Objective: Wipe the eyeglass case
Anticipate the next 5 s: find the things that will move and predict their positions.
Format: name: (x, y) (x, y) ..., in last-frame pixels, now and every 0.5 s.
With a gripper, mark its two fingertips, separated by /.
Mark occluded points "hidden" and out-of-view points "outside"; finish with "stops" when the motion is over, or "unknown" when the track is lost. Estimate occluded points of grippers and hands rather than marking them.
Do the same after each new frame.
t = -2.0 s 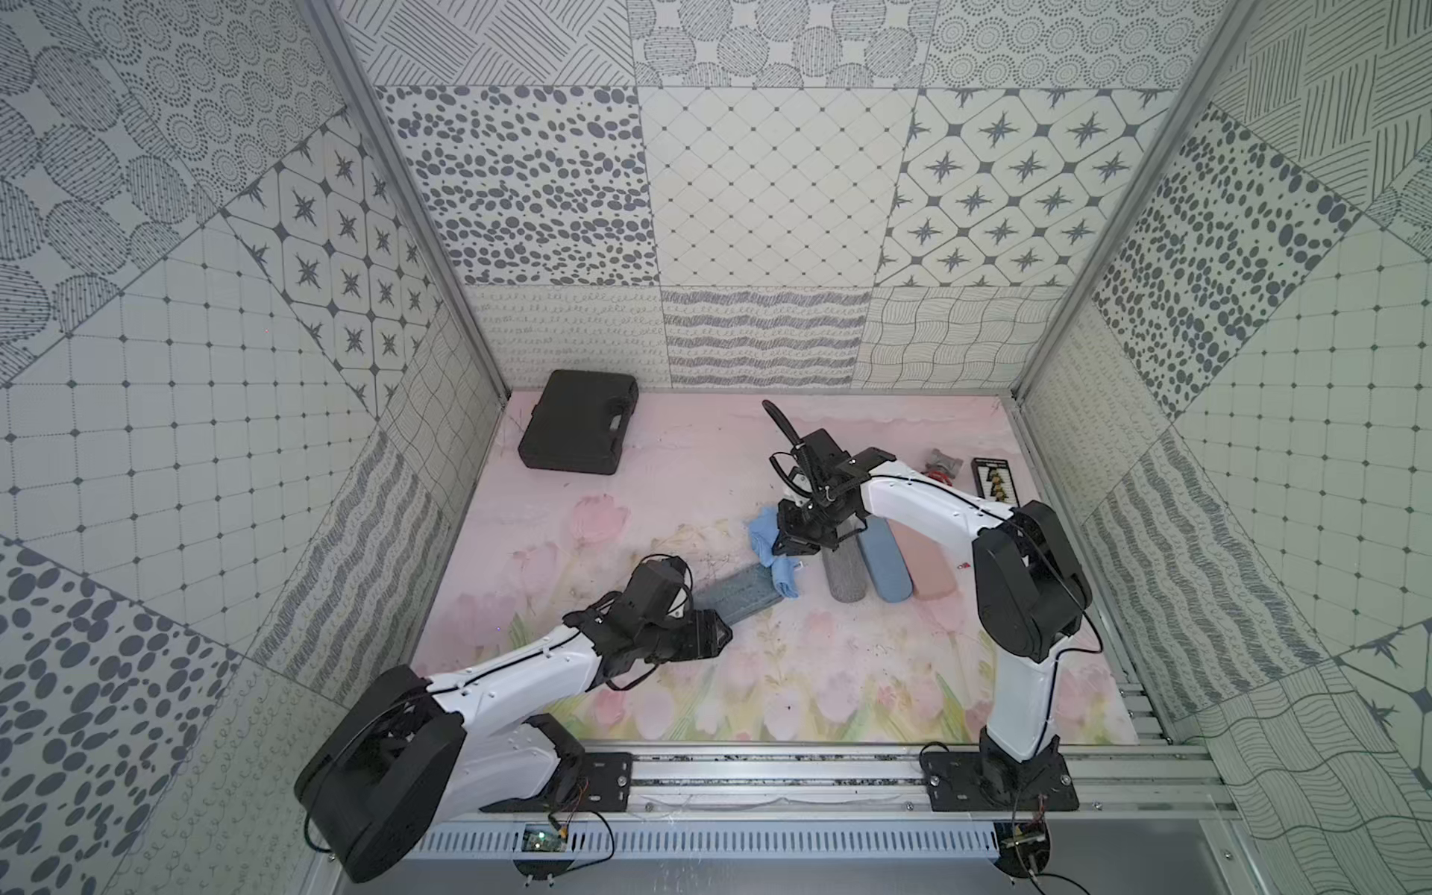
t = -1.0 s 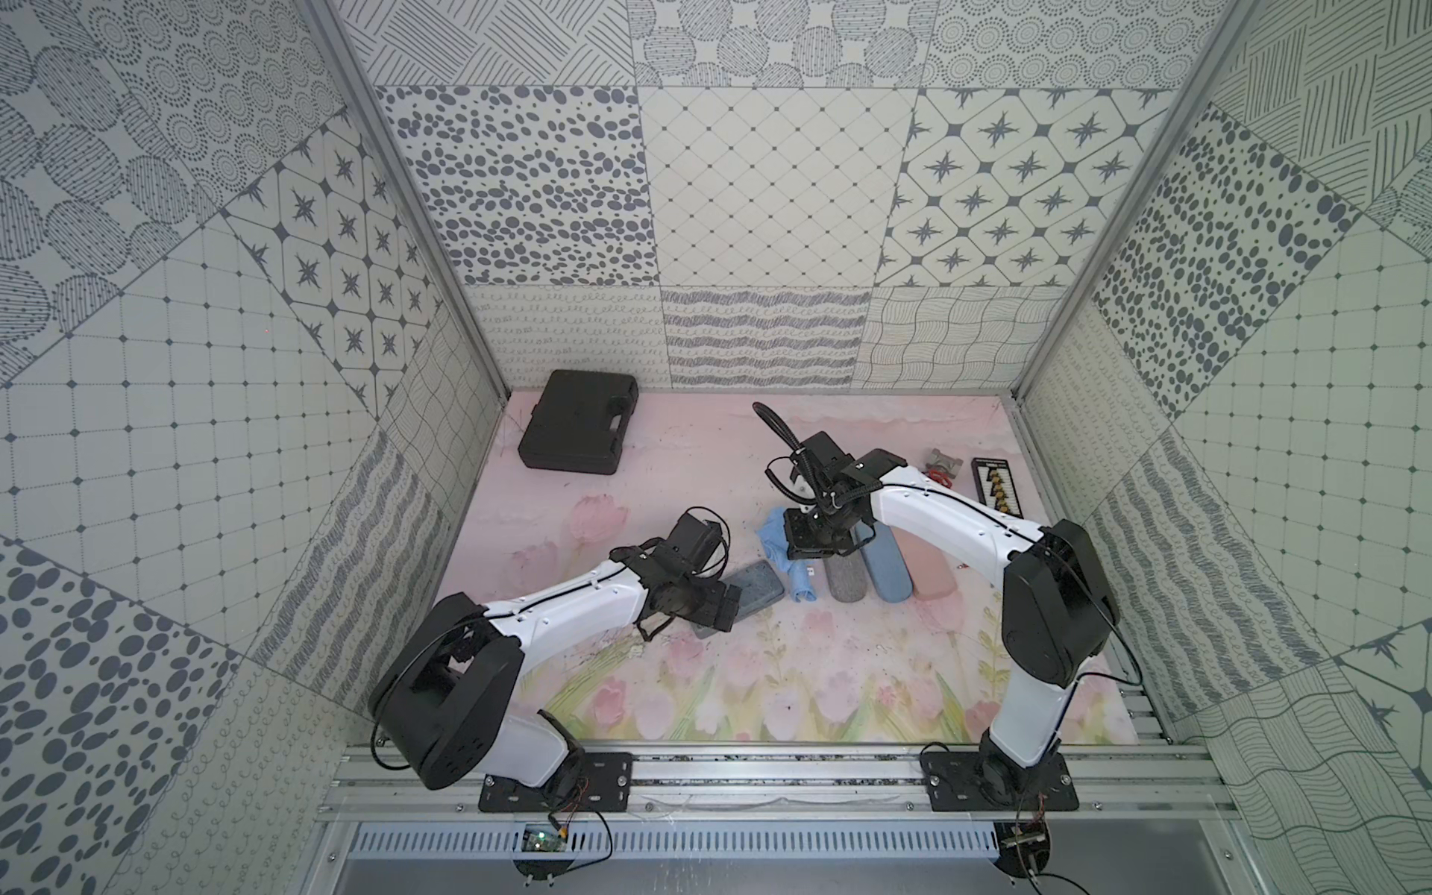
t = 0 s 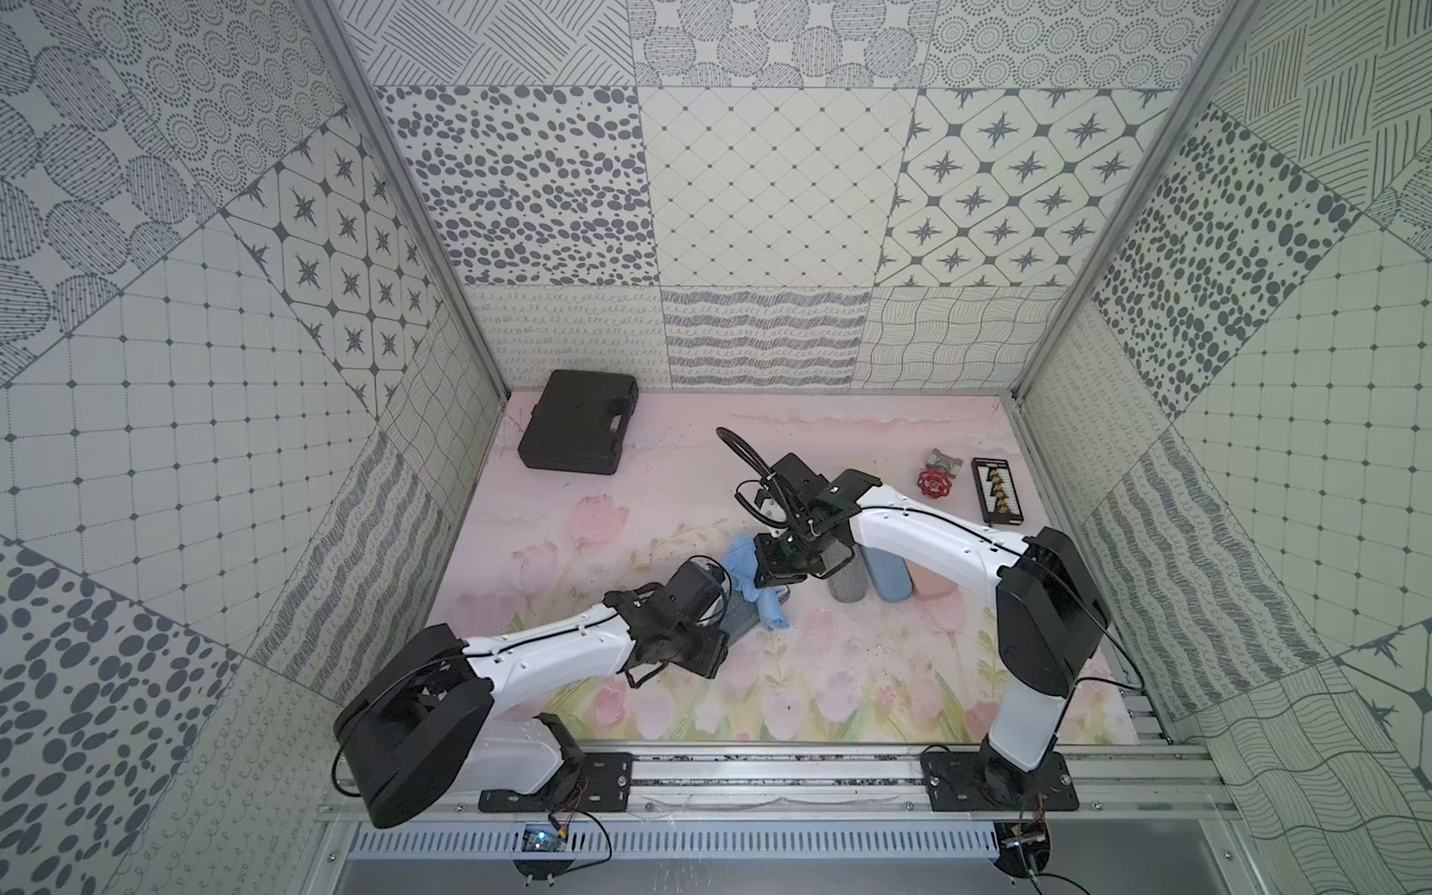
robot's right gripper: (757, 583)/(762, 583) (750, 599)/(755, 600) (760, 592)/(765, 593) (766, 596)/(770, 597) (756, 587)/(761, 587) (800, 563)/(805, 562) (776, 611)/(781, 612) (752, 589)/(757, 588) (806, 563)/(811, 562) (778, 603)/(782, 603) (759, 589)/(764, 589)

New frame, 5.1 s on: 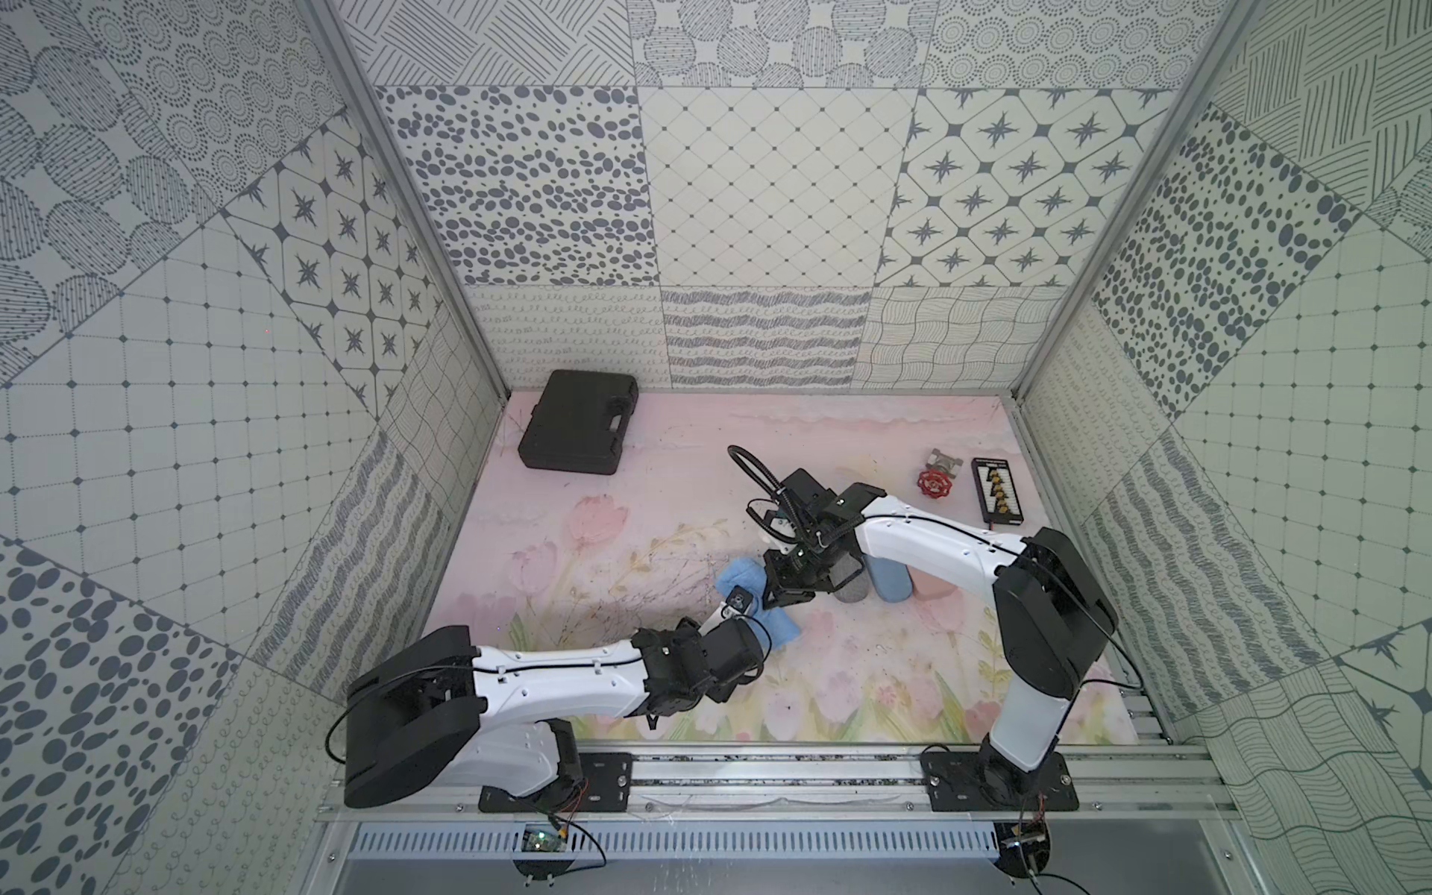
blue cloth: (759, 600) (758, 534) (754, 564) (719, 566) (779, 546) (772, 577) (805, 571) (779, 626) (774, 628) (781, 608) (805, 573)
robot's left gripper: (699, 632)/(734, 657) (718, 641)/(751, 670) (717, 647)/(752, 672) (706, 648)/(742, 672) (708, 650)/(745, 672) (705, 649)/(743, 668) (706, 653)/(744, 669) (717, 634)/(756, 642) (734, 632)/(770, 638) (737, 636)/(771, 636) (745, 650)/(770, 642)
robot's right gripper: (764, 603)/(769, 604) (730, 543)/(734, 541) (768, 579)/(773, 579) (715, 604)/(719, 603) (790, 548)/(795, 546) (786, 592)/(790, 589) (812, 577)/(816, 577) (769, 630)/(774, 630) (799, 563)/(803, 564) (765, 606)/(769, 607) (813, 574)/(817, 576)

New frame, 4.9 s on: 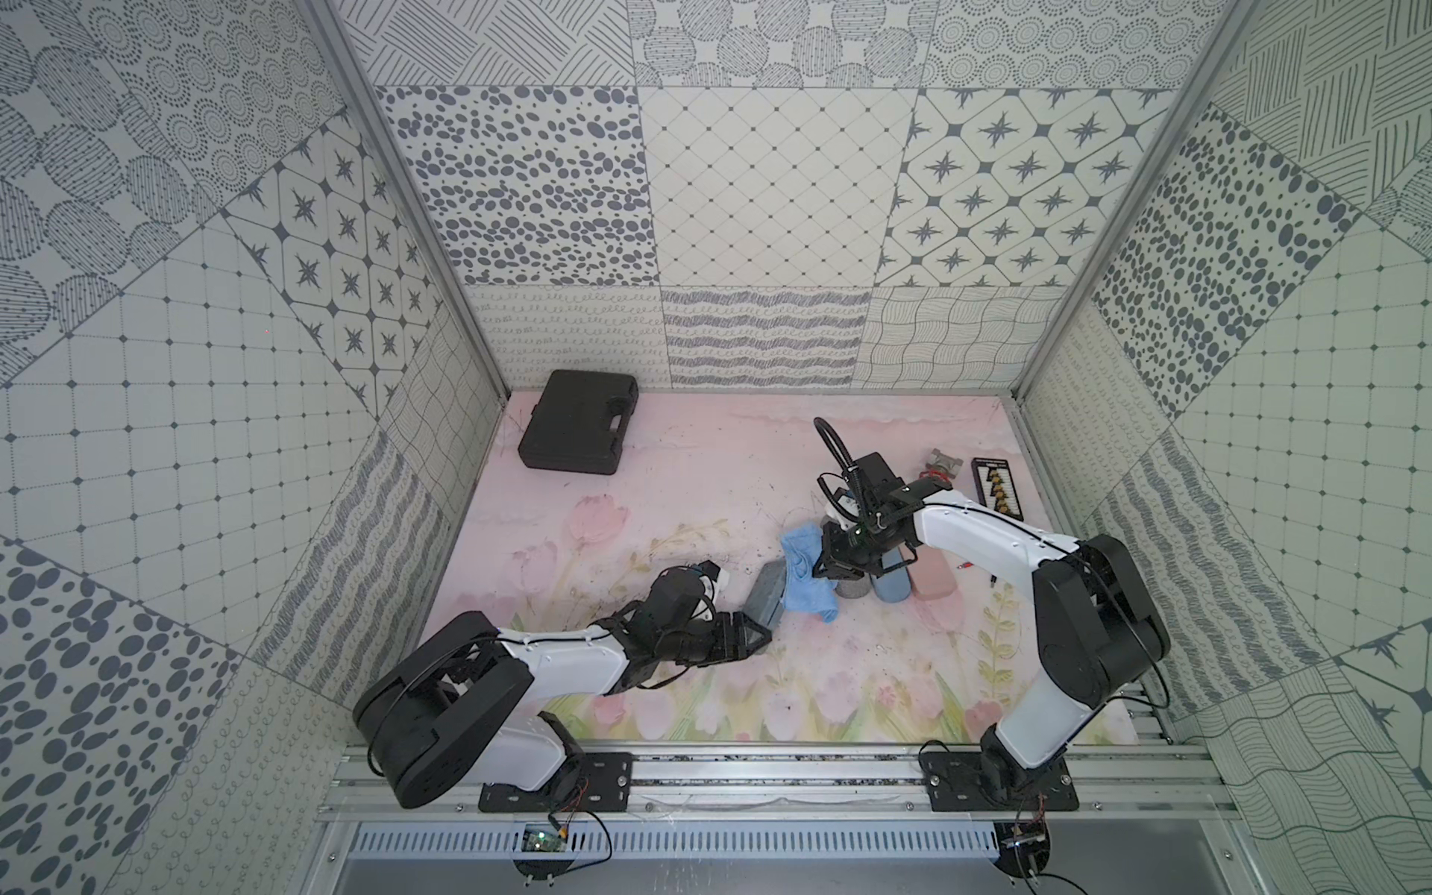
grey rectangular eyeglass case: (761, 602) (772, 597) (759, 591) (757, 595) (756, 592) (756, 587) (756, 582) (767, 575) (782, 569) stops
blue cloth: (808, 571) (792, 582) (790, 620) (790, 625) (786, 623) (812, 573) (838, 523) (859, 510) stops
robot's left gripper: (739, 647)/(767, 641) (762, 655)/(779, 640) (765, 655)/(782, 638) (755, 657)/(775, 641) (754, 652)/(776, 637) (747, 659)/(773, 648) (732, 636)/(766, 626) (764, 620)/(801, 613) (778, 611)/(816, 604) (776, 610)/(818, 603) (768, 596)/(823, 589)
robot's right gripper: (814, 574)/(818, 575) (791, 589)/(796, 590) (779, 622)/(783, 624) (800, 581)/(804, 583) (764, 616)/(767, 619) (753, 497)/(755, 500) (842, 498)/(845, 501) (860, 508)/(863, 511) stops

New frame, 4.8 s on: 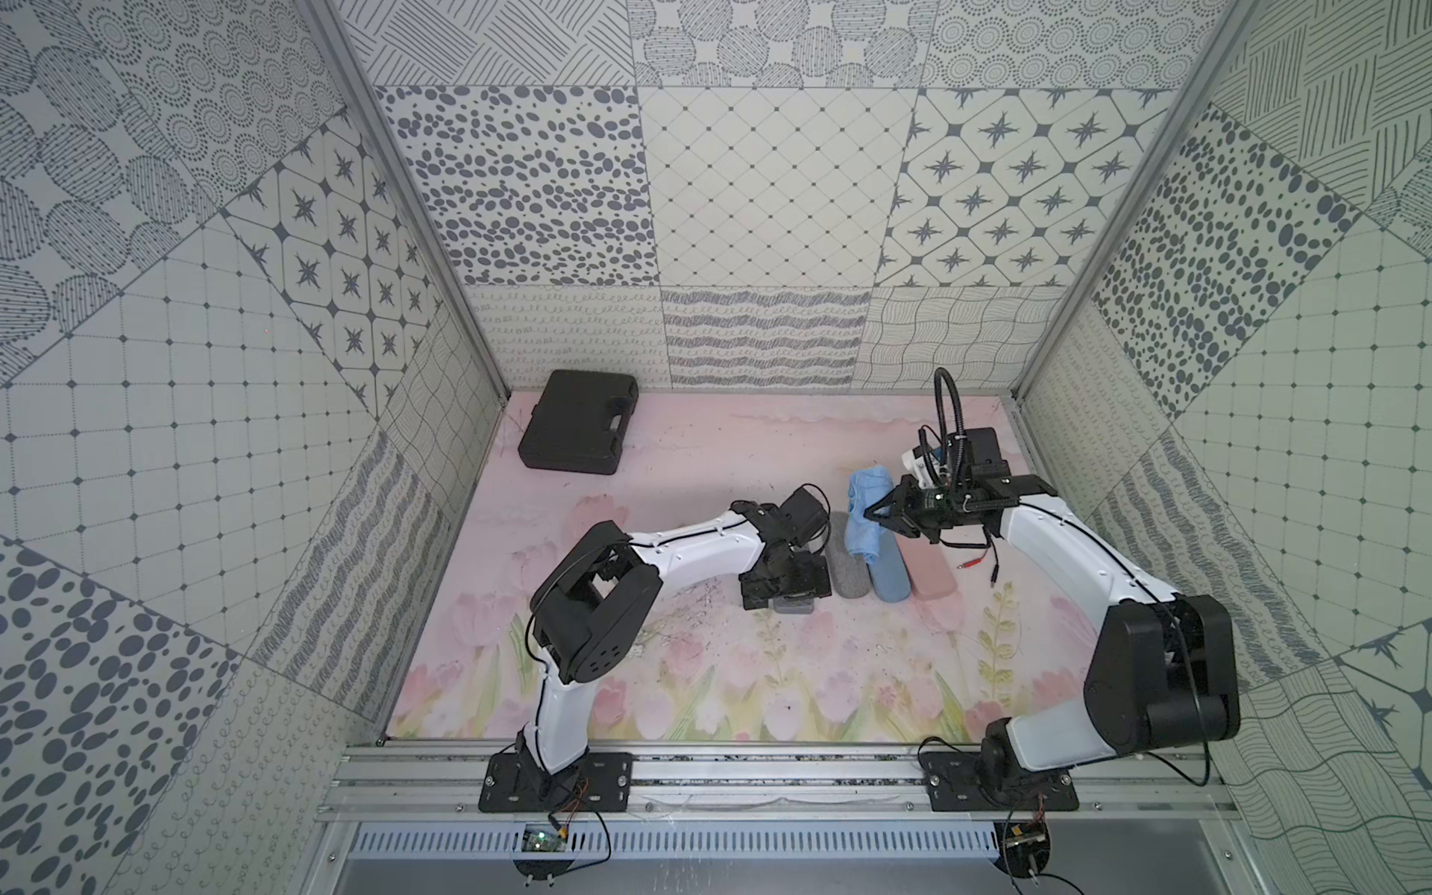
blue cloth: (868, 510) (868, 508) (870, 501) (839, 489) (715, 514) (704, 546) (703, 560) stops
robot's left gripper: (771, 604)/(824, 596) (753, 579)/(809, 576) (696, 542)/(756, 545) (637, 552)/(696, 553) (616, 547)/(673, 542) (623, 552)/(664, 547) (656, 548)/(669, 544) (648, 531)/(686, 526) (603, 514)/(660, 518) (569, 521)/(626, 520) (574, 537)/(628, 538)
robot's right gripper: (866, 514)/(870, 516) (866, 511)/(869, 514) (867, 505)/(870, 508) (836, 497)/(840, 499) (714, 518)/(721, 517) (680, 519)/(709, 520) (710, 571)/(726, 575) (765, 520)/(806, 519) (906, 475)/(964, 478) (943, 503)/(1001, 513) (921, 516)/(974, 522)

